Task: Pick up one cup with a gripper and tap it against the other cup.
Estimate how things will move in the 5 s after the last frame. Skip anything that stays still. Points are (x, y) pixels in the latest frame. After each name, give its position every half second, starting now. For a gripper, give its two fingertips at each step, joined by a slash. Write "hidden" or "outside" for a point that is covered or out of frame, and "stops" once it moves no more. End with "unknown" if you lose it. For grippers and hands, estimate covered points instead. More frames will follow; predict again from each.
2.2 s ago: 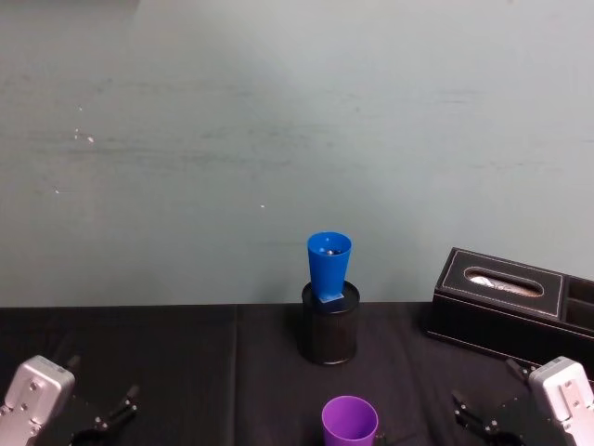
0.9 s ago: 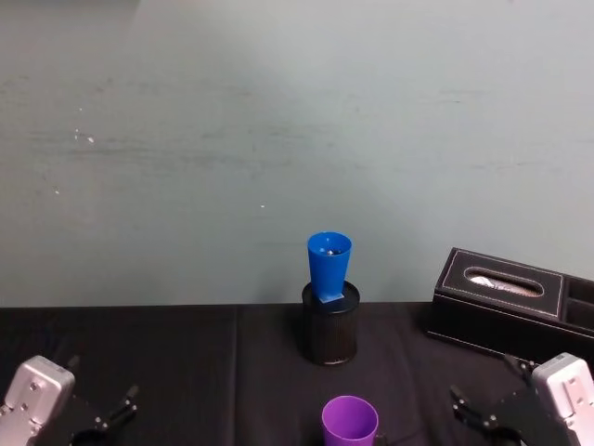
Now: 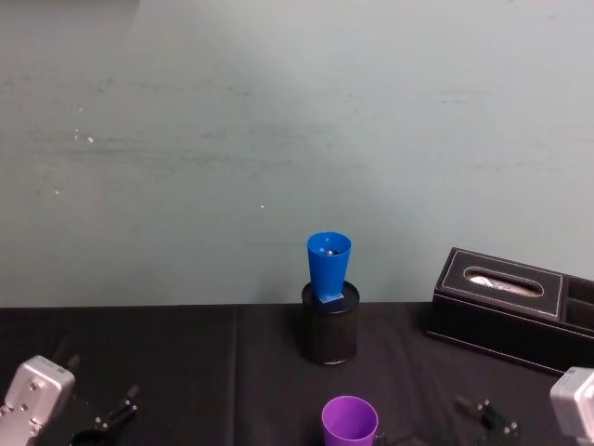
purple plastic cup: (349, 434) (349, 434) (349, 434) (348, 434) (345, 434) (343, 434) (348, 401) (355, 361) (354, 356) (354, 351) (354, 350)
robot's right gripper: (414, 441)/(456, 400) outside/(406, 435) outside/(385, 424) outside/(369, 414) outside/(361, 408) (326, 443)/(356, 412) (331, 416)/(359, 387) (338, 367)/(367, 337) (339, 355)/(367, 324) stops

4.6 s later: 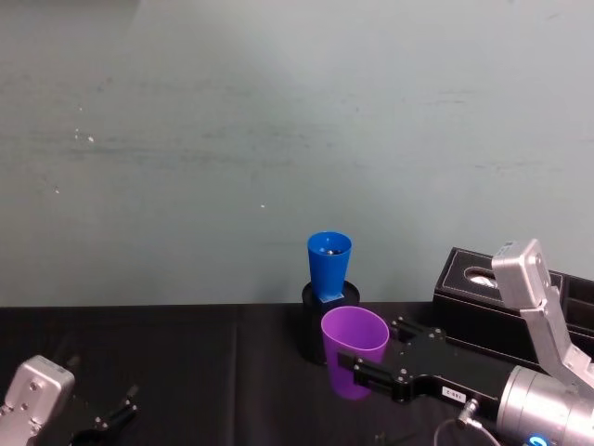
purple plastic cup: (354, 350) (354, 350) (354, 350) (353, 351) (350, 348) (345, 336) (340, 319) (338, 309) stops
robot's right gripper: (338, 354)/(366, 324) (338, 354)/(367, 324) (338, 354)/(367, 324) (338, 354)/(367, 324) (336, 357)/(364, 326) (328, 333)/(357, 308) (324, 315)/(353, 294) (321, 305)/(351, 286) stops

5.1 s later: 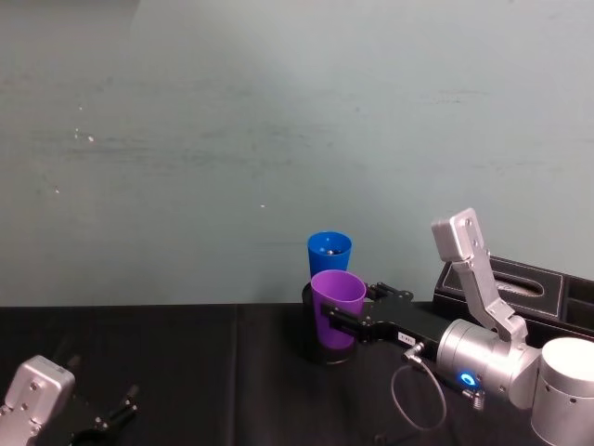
purple plastic cup: (337, 308) (337, 308) (337, 308) (337, 300) (334, 288) (332, 277) (331, 272) (331, 269) stops
robot's right gripper: (321, 305)/(351, 286) (321, 305)/(351, 286) (321, 305)/(351, 286) (321, 296)/(351, 281) (317, 281)/(347, 267) (317, 272)/(347, 258) (316, 267)/(345, 254) (315, 263)/(345, 250) stops

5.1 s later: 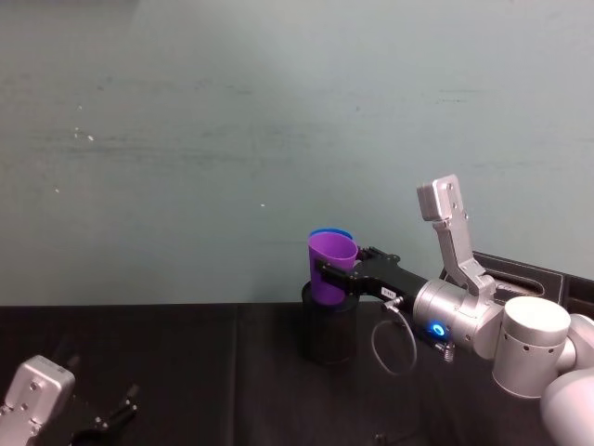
purple plastic cup: (331, 267) (331, 267) (331, 267) (331, 267) (327, 278) (323, 301) (321, 341) (322, 349) stops
robot's right gripper: (315, 261)/(345, 248) (315, 261)/(345, 249) (315, 261)/(345, 249) (315, 261)/(345, 249) (314, 264)/(343, 248) (308, 302)/(336, 280) (306, 345)/(333, 321) stops

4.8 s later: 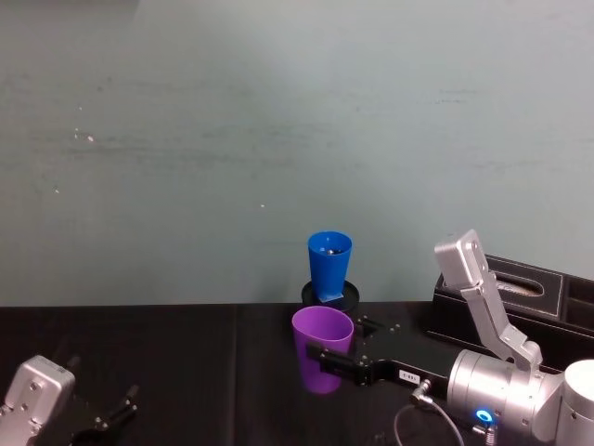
purple plastic cup: (322, 348) (322, 348) (330, 367) (341, 392) (353, 415) (356, 419) (356, 425) (357, 428) stops
robot's right gripper: (307, 347)/(334, 323) (307, 347)/(334, 323) (310, 363)/(336, 337) (329, 398)/(356, 366) (338, 425)/(365, 395) (342, 425)/(369, 396) (342, 430)/(370, 402) (342, 434)/(369, 406) (343, 436)/(371, 409) (343, 435)/(371, 408) (338, 441)/(376, 404)

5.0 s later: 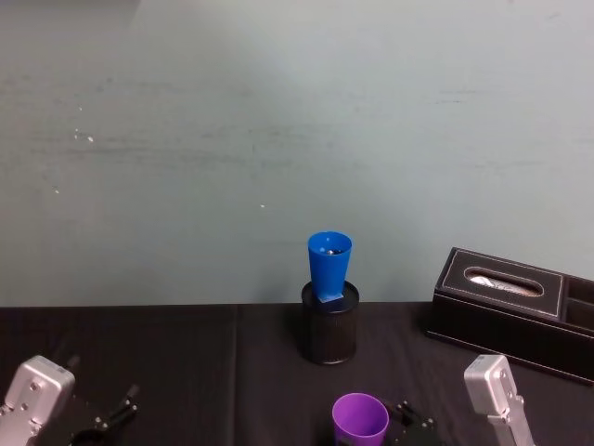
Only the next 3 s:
robot's right gripper: (338, 441)/(376, 404) (339, 427)/(378, 388) (402, 357)/(453, 334) (452, 381)/(507, 374) stops

